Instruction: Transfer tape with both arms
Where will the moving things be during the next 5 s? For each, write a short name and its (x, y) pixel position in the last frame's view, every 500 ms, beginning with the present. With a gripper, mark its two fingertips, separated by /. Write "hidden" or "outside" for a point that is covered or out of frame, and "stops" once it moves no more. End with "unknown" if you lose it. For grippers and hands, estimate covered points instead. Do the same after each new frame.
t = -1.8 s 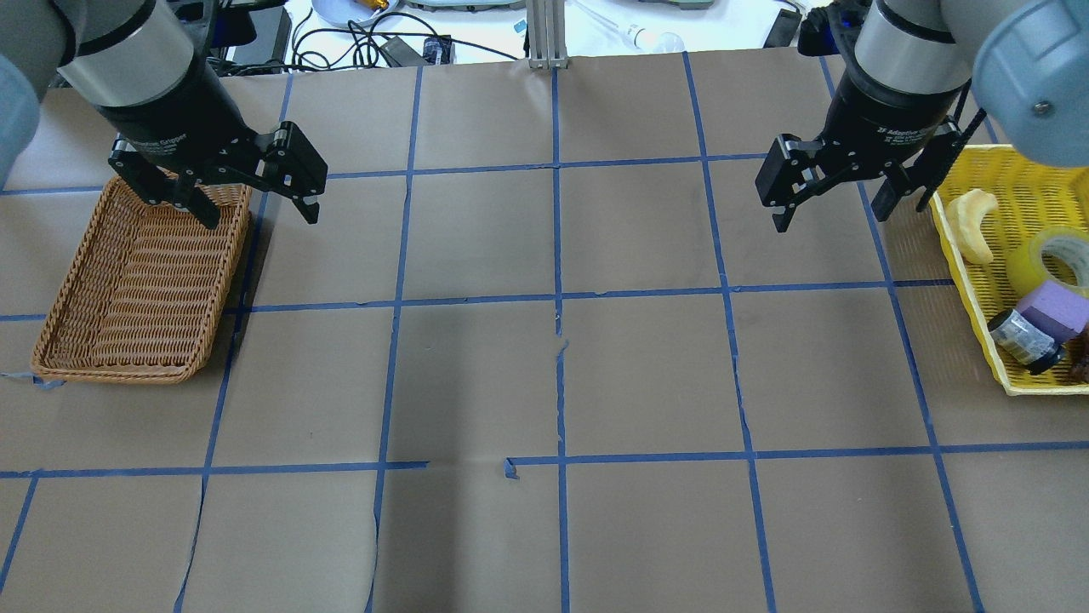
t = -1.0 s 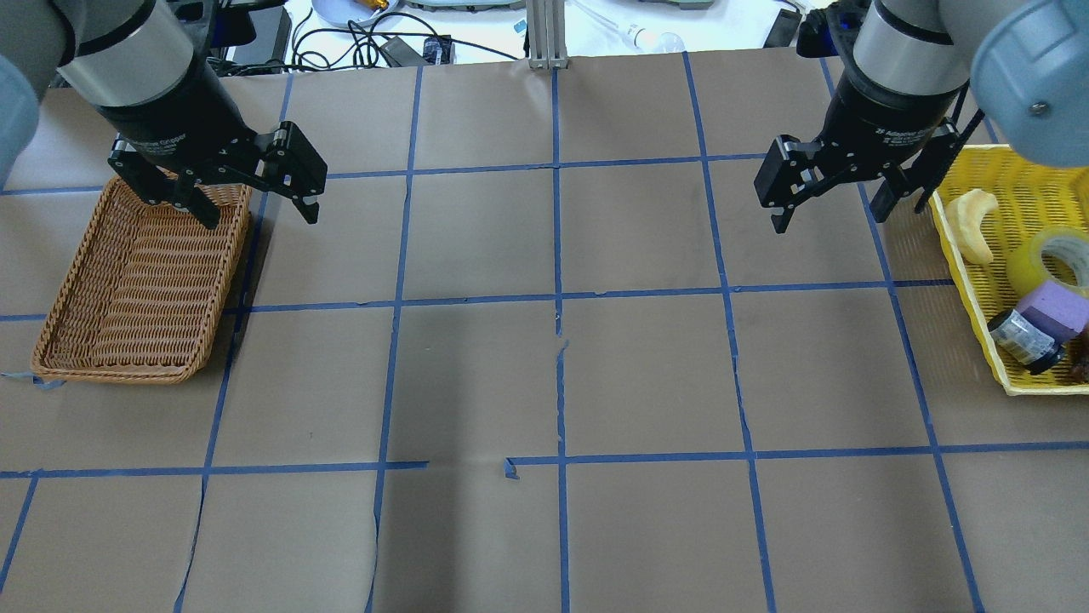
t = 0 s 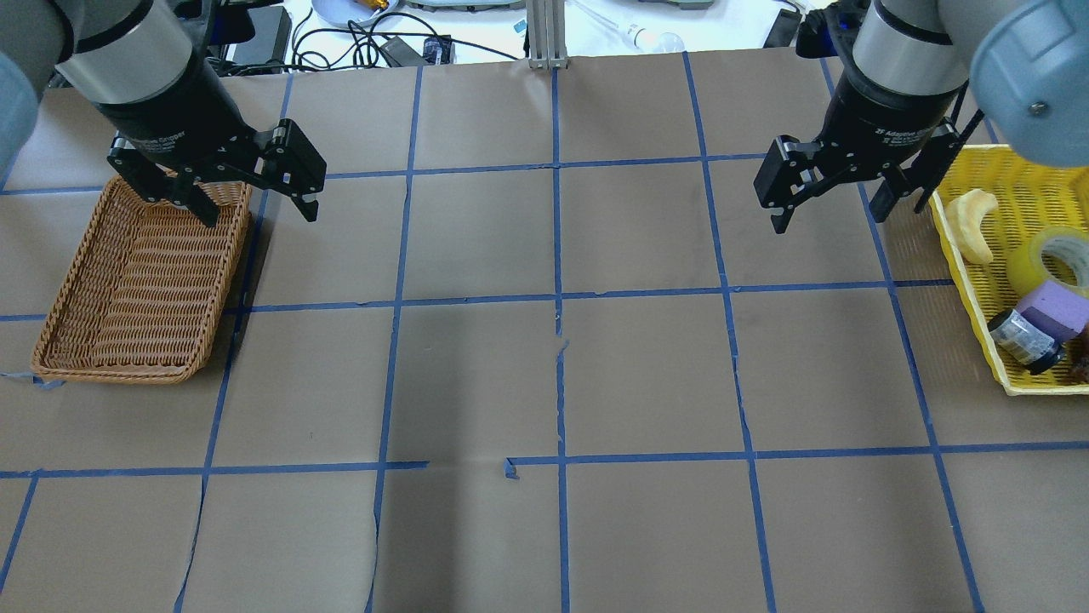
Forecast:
yellow tape roll: (1053, 266) (1053, 266) (1053, 266) (1053, 266) (1053, 266) (1053, 266) (1053, 266) (1053, 266) (1058, 263) (1058, 242) (967, 198)
robot's right gripper: (780, 226)/(871, 216) (779, 225)/(870, 216) (781, 225)/(871, 215) (879, 199)/(965, 185) (1026, 214)/outside (1020, 250)/(1087, 248) (1011, 270)/(1078, 268) (1003, 274)/(1066, 273) (1022, 273)/(1051, 273) (1047, 242)/(1063, 240) (919, 191)/(936, 189)

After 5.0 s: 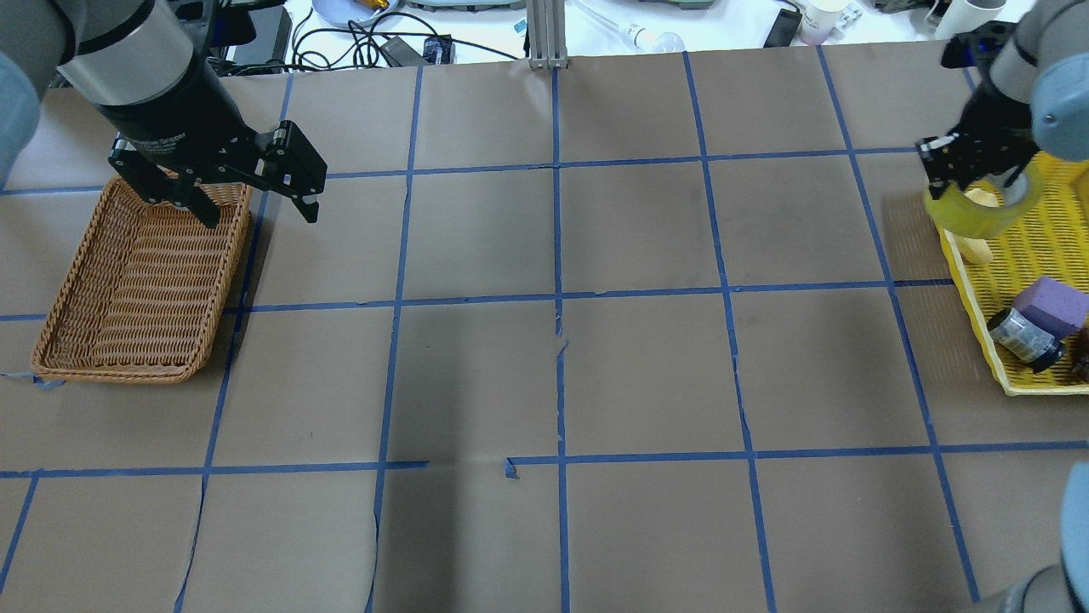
yellow tape roll: (982, 198) (776, 205) (621, 214) (586, 229) (572, 235) (572, 235) (572, 235) (572, 234) (573, 232) (543, 214) (431, 202)
robot's left gripper: (220, 221)/(311, 215) (220, 223)/(311, 218) (220, 224)/(311, 218) (220, 224)/(311, 218) (228, 225)/(316, 221) (292, 237)/(364, 221) (444, 250)/(490, 208) (530, 260)/(561, 215) (541, 261)/(559, 240) (523, 228)/(533, 219) (401, 199)/(415, 196)
robot's right gripper: (937, 193)/(954, 191) (704, 200)/(719, 201) (561, 202)/(575, 204) (538, 220)/(553, 221) (530, 198)/(585, 198) (648, 148)/(719, 145) (746, 161)/(833, 153) (759, 188)/(850, 180) (763, 186)/(855, 178) stops

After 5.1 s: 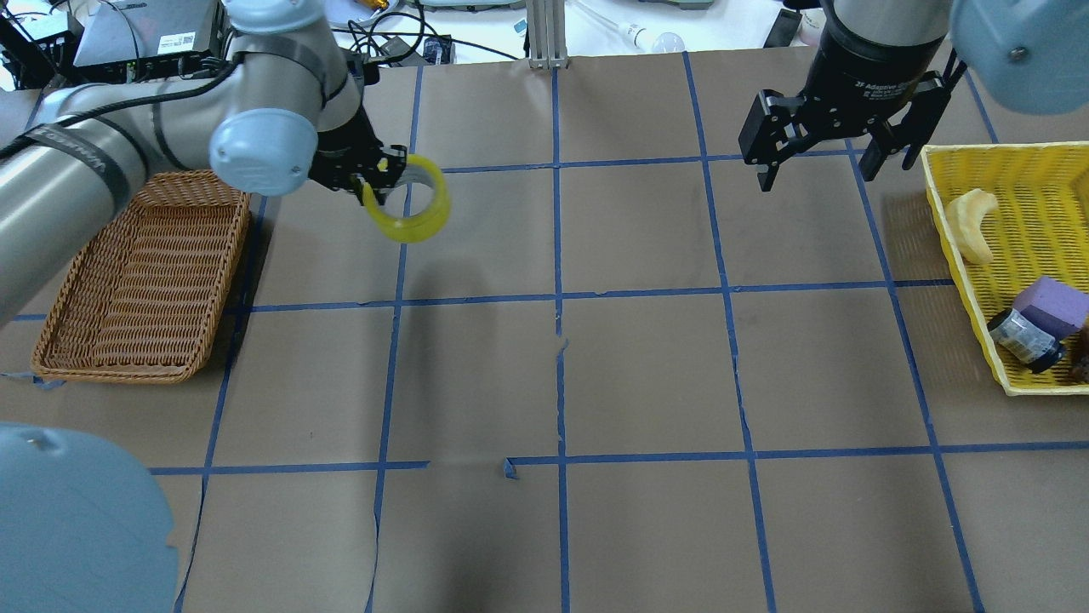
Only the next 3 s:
yellow tape roll: (407, 199) (206, 235) (137, 265) (130, 287) stops
robot's left gripper: (361, 199)/(375, 198) (157, 223)/(170, 227) (86, 264)/(99, 267) (78, 265)/(107, 269) (73, 219)/(138, 230) (174, 209)/(257, 206) (263, 209)/(353, 208)
robot's right gripper: (767, 184)/(860, 175) (766, 183)/(859, 174) (753, 180)/(846, 173) (741, 186)/(831, 181) (743, 192)/(833, 188) (746, 193)/(836, 188) (760, 195)/(851, 189)

